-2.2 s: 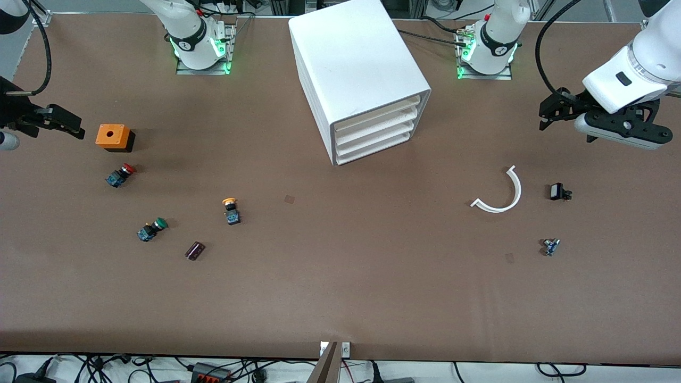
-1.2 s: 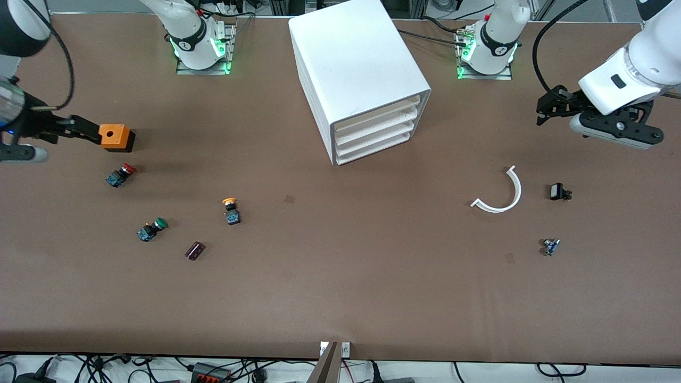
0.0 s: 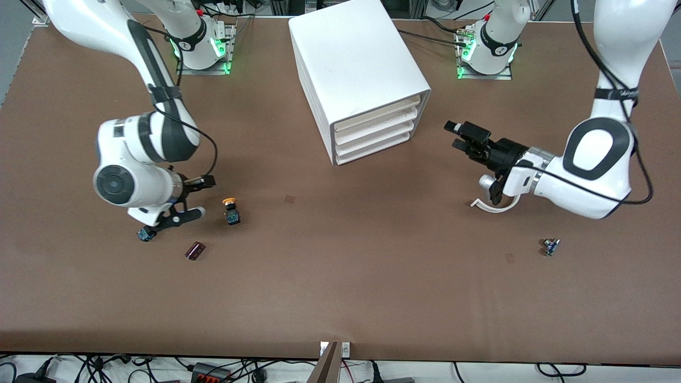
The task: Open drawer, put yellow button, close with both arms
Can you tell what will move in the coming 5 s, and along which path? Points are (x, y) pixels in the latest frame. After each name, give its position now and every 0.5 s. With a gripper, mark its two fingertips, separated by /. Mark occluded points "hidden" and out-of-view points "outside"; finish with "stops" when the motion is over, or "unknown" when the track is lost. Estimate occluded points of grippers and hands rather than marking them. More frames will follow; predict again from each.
white drawer: (367, 89) (367, 89) (367, 89) (367, 89) (367, 89) (370, 95) (378, 113) (384, 125) (389, 135) stops
robot's left gripper: (445, 126)/(451, 143) (402, 135)/(402, 149) (390, 114)/(390, 124) (389, 111)/(389, 122) (386, 107)/(386, 115) (386, 110)/(386, 113) (399, 136)/(399, 139) (409, 155)/(409, 161) (427, 158)/(430, 173) (455, 162)/(475, 172) (472, 174)/(501, 170)
robot's right gripper: (179, 194)/(209, 185) (199, 205)/(226, 195) (212, 211)/(238, 202) (215, 214)/(240, 206) (221, 217)/(242, 210) (227, 220)/(238, 216) (223, 233)/(236, 228) (260, 217)/(275, 209) (330, 173)/(344, 164) (372, 144)/(385, 135) (373, 148)/(385, 140)

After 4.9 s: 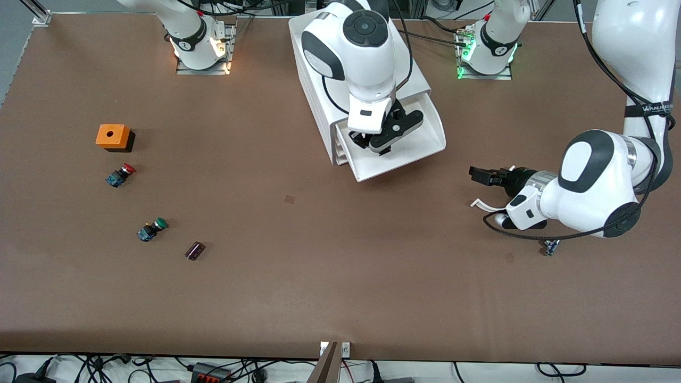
white drawer: (389, 135) (389, 135) (389, 135) (389, 135) (389, 135) (389, 135) (389, 134) (385, 127) (377, 110) (369, 94) (368, 92)
robot's left gripper: (471, 170)/(498, 171) (473, 178)/(501, 171) (474, 185)/(502, 177) (473, 187)/(503, 181) (455, 200)/(487, 193) (407, 199)/(437, 188) (392, 180)/(421, 171) (383, 168)/(413, 160) (374, 148)/(404, 141) (368, 136)/(398, 130) (366, 131)/(396, 124)
robot's right gripper: (373, 148)/(386, 140) (371, 149)/(383, 142) (372, 147)/(388, 139) (355, 153)/(389, 140) (237, 212)/(275, 207) (127, 228)/(165, 229) (65, 205)/(104, 209) (14, 164)/(56, 166) (20, 152)/(64, 154) (29, 139)/(71, 141) (26, 141)/(69, 143)

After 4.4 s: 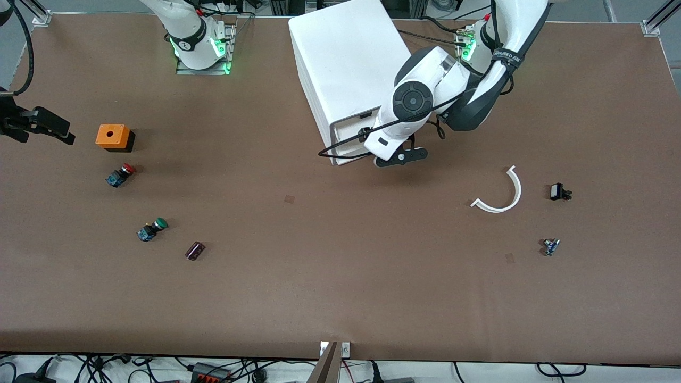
robot's left gripper: (368, 137)/(399, 131) (366, 132)/(396, 125) (363, 127)/(393, 120) (369, 137)/(400, 128) (431, 160)/(467, 155) (514, 154)/(554, 161) (547, 140)/(586, 150) (555, 145)/(596, 154) (552, 143)/(592, 149) stops

